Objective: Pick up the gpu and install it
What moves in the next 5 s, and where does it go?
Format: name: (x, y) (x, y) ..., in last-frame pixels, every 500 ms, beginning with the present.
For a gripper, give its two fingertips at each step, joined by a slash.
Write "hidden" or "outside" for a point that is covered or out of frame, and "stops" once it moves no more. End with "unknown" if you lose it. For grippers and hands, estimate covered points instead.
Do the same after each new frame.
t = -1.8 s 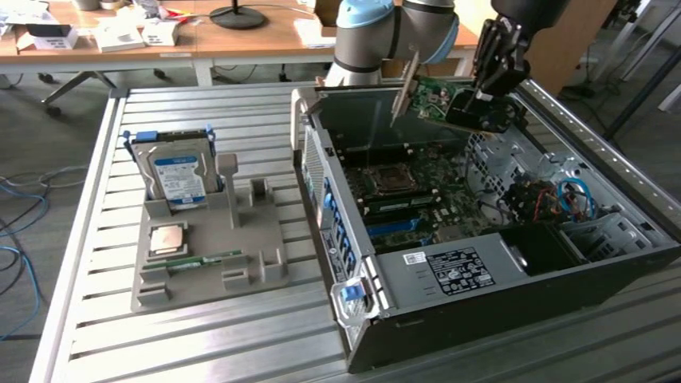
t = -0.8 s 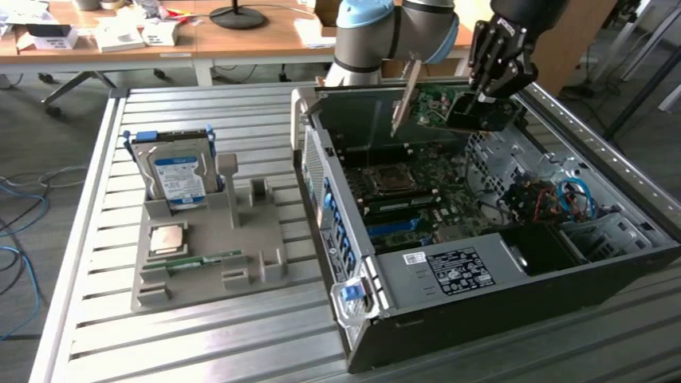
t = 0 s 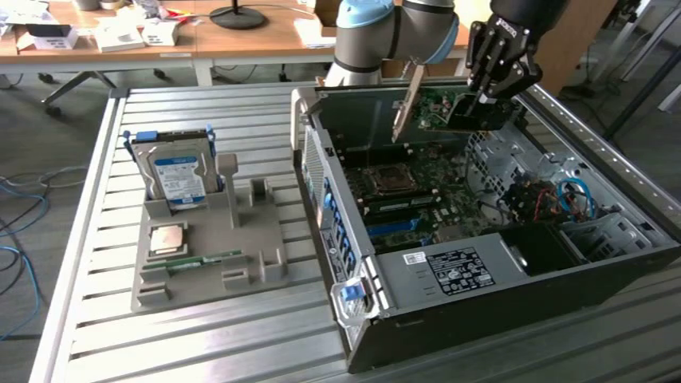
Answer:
green graphics card: (463, 109) (464, 109) (464, 109) (465, 110) (465, 111) (464, 113) (464, 114) (462, 116) (461, 117) (459, 121) (457, 125)
gripper: (468, 105)/(473, 112) (468, 105)/(473, 112) (470, 105)/(475, 113) (473, 105)/(478, 113) (472, 106)/(478, 113) (471, 107)/(476, 114) (470, 108)/(476, 116) (467, 111)/(473, 119) (467, 112)/(473, 119) (466, 114)/(471, 121) (464, 119)/(469, 126)

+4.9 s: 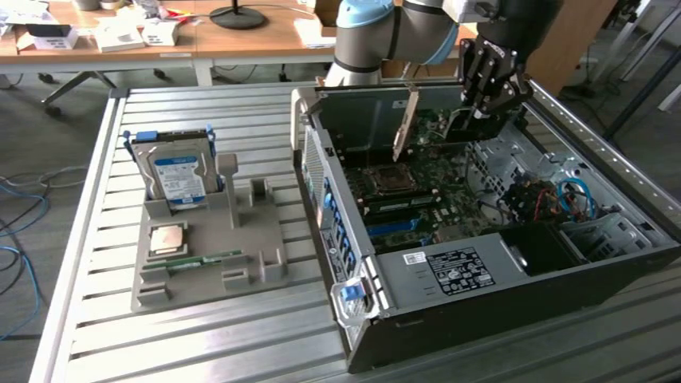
green graphics card: (458, 124) (456, 128) (454, 130) (456, 132) (457, 135) (460, 138) (460, 140) (458, 141) (455, 143) (453, 145) (452, 147)
gripper: (464, 118)/(470, 125) (462, 122)/(468, 130) (462, 124)/(467, 131) (463, 125)/(468, 133) (465, 128)/(471, 136) (468, 132)/(474, 140) (469, 133)/(475, 141) (467, 134)/(473, 142) (465, 135)/(471, 143) (463, 137)/(469, 145) (461, 140)/(467, 148)

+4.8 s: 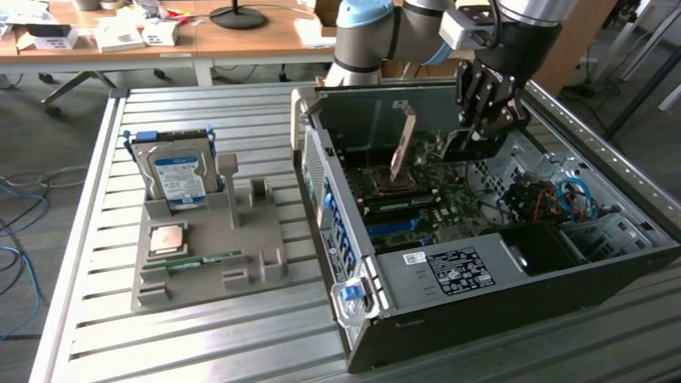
green graphics card: (452, 147) (451, 148) (449, 148) (447, 149) (445, 150) (441, 153) (439, 154) stops
gripper: (462, 139)/(468, 147) (461, 141)/(466, 149) (460, 141)/(465, 149) (456, 141)/(462, 149) (455, 143)/(460, 151) (454, 144)/(460, 152) (451, 148)/(456, 156) stops

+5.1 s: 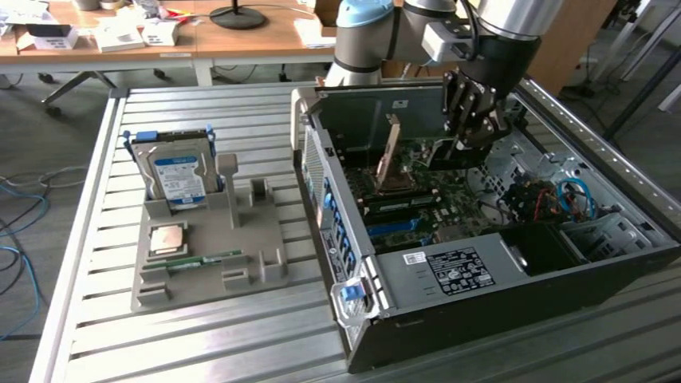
green graphics card: (436, 155) (435, 156) (434, 159) (433, 161) (434, 163) (436, 166) (437, 169) (437, 171) (437, 173) stops
gripper: (448, 148)/(453, 156) (447, 150)/(452, 158) (446, 153)/(451, 161) (445, 156)/(449, 164) (445, 157)/(450, 165) (447, 160)/(452, 168) (449, 163)/(454, 171) (449, 164)/(454, 172) (448, 167)/(453, 175) stops

